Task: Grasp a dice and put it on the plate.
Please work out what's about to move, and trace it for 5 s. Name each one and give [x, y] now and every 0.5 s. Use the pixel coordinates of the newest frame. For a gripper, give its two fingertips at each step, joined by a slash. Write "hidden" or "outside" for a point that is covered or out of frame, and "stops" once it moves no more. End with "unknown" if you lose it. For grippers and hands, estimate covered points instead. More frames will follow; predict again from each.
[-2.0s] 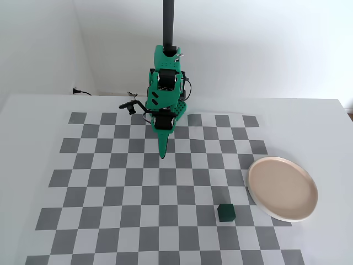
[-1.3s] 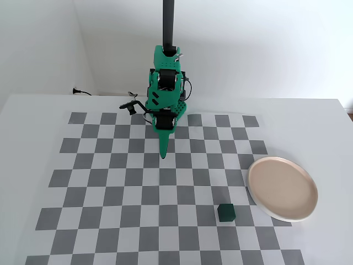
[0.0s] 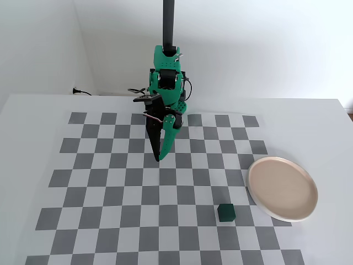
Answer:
gripper: [158, 162]/[158, 162] [159, 163]/[174, 164] [172, 162]/[192, 161] [187, 163]/[211, 160] [208, 169]/[228, 163] [226, 178]/[247, 170] [222, 192]/[245, 184] [222, 202]/[245, 194] [224, 205]/[247, 198] [224, 208]/[246, 201] [223, 211]/[245, 204]

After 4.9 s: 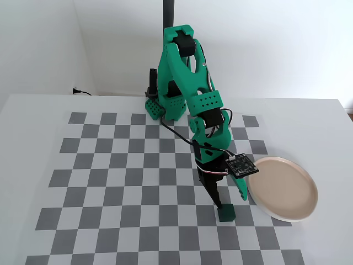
gripper: [222, 209]/[244, 202] [223, 211]/[245, 204] [219, 213]/[241, 207] [218, 213]/[240, 207] [216, 215]/[237, 210] [217, 216]/[238, 210] [220, 220]/[240, 213] [220, 223]/[240, 216] [220, 223]/[236, 218] [220, 223]/[230, 219] [220, 221]/[230, 218]

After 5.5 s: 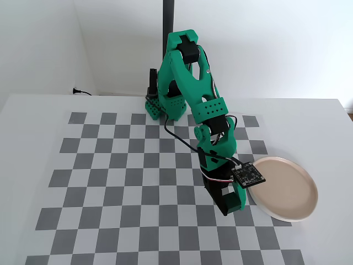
dark green cube: [232, 203] [273, 185] [295, 183] [304, 183] [302, 185] [289, 188] stops
gripper: [227, 215]/[238, 212] [268, 201]/[278, 195] [294, 195]/[301, 188] [305, 196]/[312, 188] [303, 198]/[311, 191] [298, 199]/[309, 190] [289, 202]/[300, 193] [294, 199]/[304, 190] [273, 201]/[273, 201] [250, 203]/[250, 203] [239, 197]/[239, 197]

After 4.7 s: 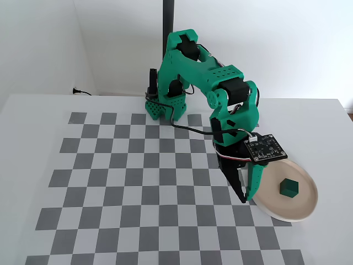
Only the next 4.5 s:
gripper: [246, 202]/[246, 202] [230, 193]/[230, 193] [204, 187]/[204, 187] [185, 177]/[185, 177] [182, 163]/[182, 163] [179, 158]/[179, 158] [178, 161]/[180, 162] [170, 159]/[170, 159] stops

